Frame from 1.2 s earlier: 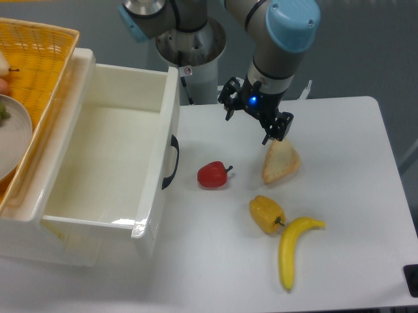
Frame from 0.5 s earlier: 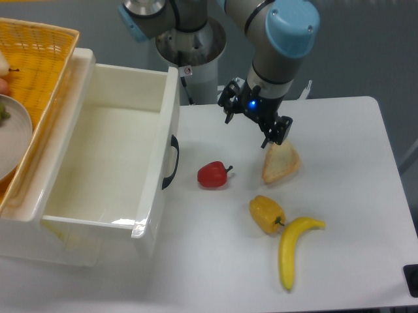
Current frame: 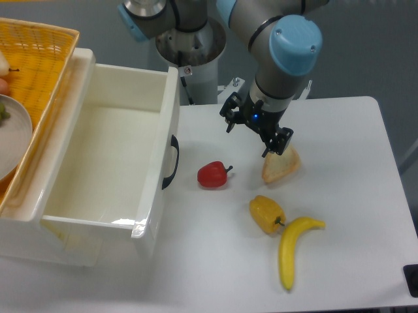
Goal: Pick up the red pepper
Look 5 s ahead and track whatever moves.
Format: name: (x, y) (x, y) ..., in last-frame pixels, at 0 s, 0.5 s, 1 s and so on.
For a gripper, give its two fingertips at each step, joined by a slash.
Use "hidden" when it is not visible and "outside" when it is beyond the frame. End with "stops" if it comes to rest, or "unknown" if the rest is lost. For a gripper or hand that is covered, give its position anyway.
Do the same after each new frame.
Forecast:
gripper: (263, 153)/(231, 130) (266, 165)/(233, 142) (275, 166)/(242, 144) (266, 172)/(240, 144) (247, 182)/(227, 153) (240, 180)/(221, 151) (235, 183)/(217, 154) (233, 185)/(216, 157) (230, 185)/(214, 157) (225, 186)/(210, 157) (224, 185)/(211, 156)

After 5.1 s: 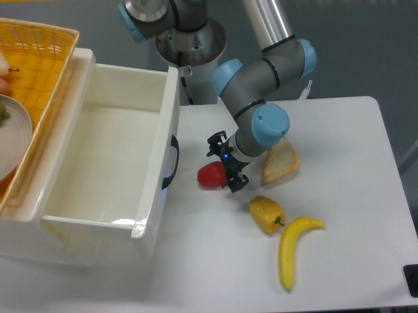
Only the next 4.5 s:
red pepper: (213, 175) (213, 175) (213, 175) (213, 175) (213, 175) (213, 175) (215, 177) (223, 178) (237, 174) (251, 162)
gripper: (224, 185)/(210, 156) (225, 187)/(211, 158) (223, 187)/(210, 158) (225, 186)/(212, 158) (225, 185)/(212, 159) (224, 184)/(214, 163) (222, 182)/(215, 166) (232, 185)/(225, 171) (248, 180)/(240, 165) (263, 167)/(255, 152)

